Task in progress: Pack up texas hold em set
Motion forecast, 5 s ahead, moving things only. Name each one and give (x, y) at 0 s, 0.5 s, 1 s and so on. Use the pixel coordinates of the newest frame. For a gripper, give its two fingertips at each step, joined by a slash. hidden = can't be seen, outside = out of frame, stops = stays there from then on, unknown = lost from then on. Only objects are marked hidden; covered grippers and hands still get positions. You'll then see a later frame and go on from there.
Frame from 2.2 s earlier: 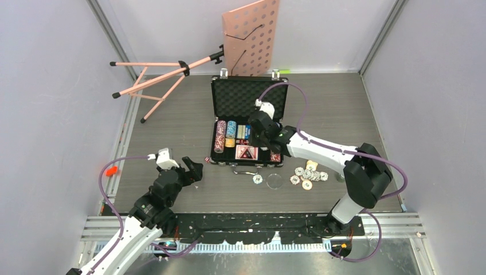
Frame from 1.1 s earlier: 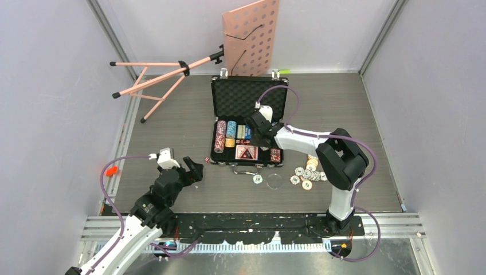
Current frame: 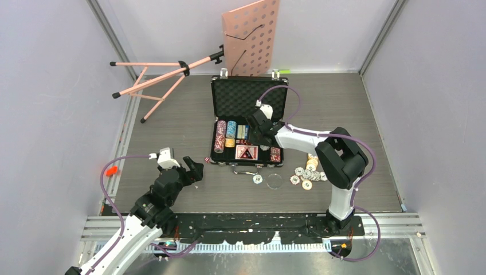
robot's left gripper: (185, 168)/(201, 164) (187, 169)/(205, 165) (191, 173)/(204, 169) (187, 153)/(200, 151) (195, 158)/(207, 156) (196, 158)/(209, 156) (196, 162)/(205, 160) (199, 161)/(203, 161) (199, 155)/(203, 155) (225, 141)/(228, 141) (251, 141)/(254, 140)
robot's right gripper: (248, 138)/(256, 139) (249, 133)/(256, 134) (257, 129)/(264, 130) (261, 135)/(269, 135) (261, 138)/(269, 138) (261, 138)/(269, 138) (262, 139)/(269, 138) (262, 138)/(269, 138) (262, 138)/(269, 138) (269, 138)/(275, 138) (274, 137)/(280, 137)

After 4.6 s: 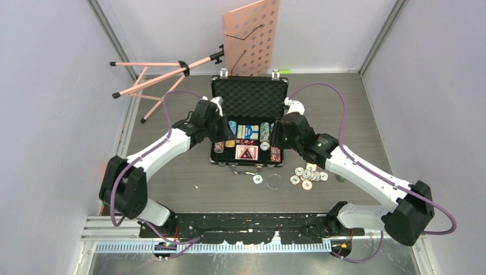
robot's left gripper: (232, 138)/(235, 138) (253, 141)/(256, 141) (255, 141)/(258, 141) (254, 139)/(257, 139) (255, 142)/(258, 142) (253, 141)/(259, 141) (250, 137)/(257, 137) (217, 157)/(225, 159) (200, 165)/(211, 167) stops
robot's right gripper: (270, 137)/(276, 137) (274, 137)/(280, 137) (276, 135)/(282, 136) (277, 135)/(282, 136) (278, 136)/(283, 136) (278, 136)/(283, 136) (282, 142)/(288, 142) (281, 156)/(281, 156) (272, 158)/(272, 158) (266, 155)/(266, 155) (266, 155)/(266, 155)

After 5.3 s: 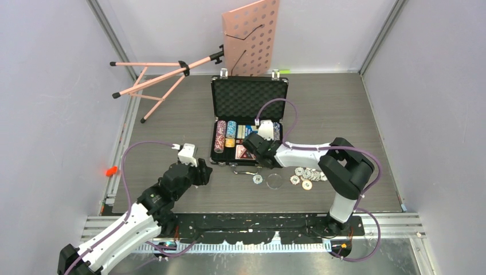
robot's right gripper: (266, 152)/(266, 152) (266, 150)/(266, 150) (266, 149)/(266, 149) (268, 137)/(268, 137) (267, 137)/(267, 137) (261, 146)/(269, 147) (257, 146)/(270, 152) (258, 144)/(270, 150) (258, 141)/(269, 145) (257, 136)/(268, 141) (254, 137)/(266, 142)

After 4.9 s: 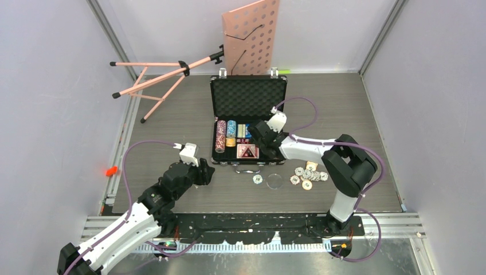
robot's right gripper: (255, 137)/(266, 141) (253, 138)/(264, 143) (252, 136)/(263, 141) (251, 134)/(263, 140) (250, 132)/(264, 138) (252, 143)/(265, 146) (252, 178)/(271, 175) (250, 181)/(264, 178) stops

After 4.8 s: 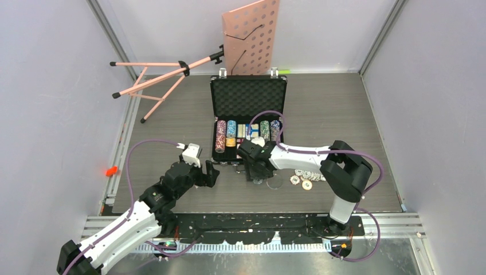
light blue and white poker chip: (257, 180) (257, 182) (260, 183) (249, 170) (239, 158) (237, 157) (237, 158) (239, 158) (241, 157) (241, 158) (250, 148)
robot's left gripper: (202, 166)/(219, 171) (202, 166)/(219, 171) (202, 166)/(219, 171) (214, 167)/(228, 171) (230, 161)/(238, 163) (234, 157)/(235, 157) (234, 161)/(234, 161) (238, 157)/(238, 157) (242, 158)/(242, 158) (241, 159)/(242, 159) (224, 154)/(231, 154)
robot's right gripper: (252, 179)/(264, 177) (253, 179)/(262, 178) (255, 181)/(264, 179) (250, 171)/(259, 170) (235, 153)/(243, 155) (231, 152)/(239, 155) (244, 144)/(256, 148) (246, 160)/(251, 159) (244, 157)/(248, 157) (244, 154)/(244, 154) (255, 145)/(255, 145)

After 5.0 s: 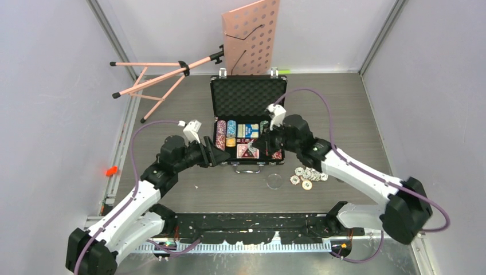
robot's left gripper: (221, 154)/(229, 154) (220, 159)/(221, 159) (223, 156)/(224, 156) (226, 153)/(226, 153) (229, 153)/(229, 153) (229, 150)/(230, 150) stops
robot's right gripper: (254, 144)/(254, 144) (241, 131)/(241, 131) (237, 134)/(237, 134) (233, 133)/(233, 133) (230, 134)/(232, 130) (231, 131)/(233, 127) (236, 128)/(239, 125) (236, 131)/(239, 129) (236, 137)/(236, 137) (233, 136)/(233, 136) (232, 135)/(232, 135)

